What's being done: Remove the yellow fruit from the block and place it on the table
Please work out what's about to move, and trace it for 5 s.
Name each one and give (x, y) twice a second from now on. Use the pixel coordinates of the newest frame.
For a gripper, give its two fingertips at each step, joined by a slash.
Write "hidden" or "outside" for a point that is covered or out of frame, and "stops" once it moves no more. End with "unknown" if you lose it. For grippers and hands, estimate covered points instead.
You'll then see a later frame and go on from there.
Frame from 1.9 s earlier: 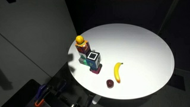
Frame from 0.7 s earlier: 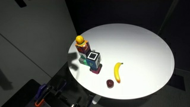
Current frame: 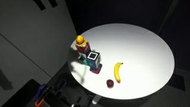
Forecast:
gripper: (55, 7)/(44, 10) (65, 14)/(53, 15) (72, 17)/(61, 18) (77, 22)/(66, 22) (80, 27)/(70, 26) (81, 31)/(71, 31) (82, 36)/(72, 35) (83, 39)/(73, 38) (84, 40)/(74, 39) (83, 39)/(74, 39) (84, 38)/(75, 37)

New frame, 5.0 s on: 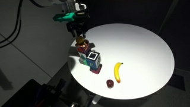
yellow lemon: (80, 40) (80, 40) (81, 40) (81, 38) (83, 35) (88, 33) (97, 34) (103, 35) (106, 36) (106, 37) (107, 37)
gripper: (84, 38)/(75, 37) (85, 39)/(75, 38) (84, 40)/(77, 40) (84, 40)/(78, 39) (85, 35)/(78, 35) (91, 33)/(84, 33) (100, 34)/(93, 33) (107, 36)/(100, 34) (109, 38)/(102, 35) stops

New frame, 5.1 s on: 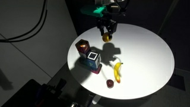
yellow lemon: (107, 37) (112, 39) (117, 44) (123, 50) (126, 56) (126, 62) (126, 65) (125, 69) (124, 71) stops
gripper: (110, 39)/(103, 36) (114, 40)/(107, 37) (120, 46)/(114, 42) (125, 52)/(119, 48) (128, 58)/(122, 53) (128, 65)/(123, 59) (128, 69)/(124, 63) (128, 72)/(124, 66) (126, 74)/(122, 68) (127, 74)/(122, 65) (128, 67)/(122, 59)

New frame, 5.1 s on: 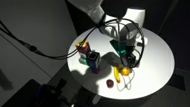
gripper: (128, 66)/(122, 58) (127, 58)/(120, 51) (126, 53)/(117, 47) (123, 50)/(114, 44) (120, 45)/(109, 40) (115, 41)/(102, 37) (109, 37)/(95, 34) (106, 33)/(91, 29) (99, 29)/(84, 25) (96, 29)/(80, 25) (95, 30)/(79, 25)

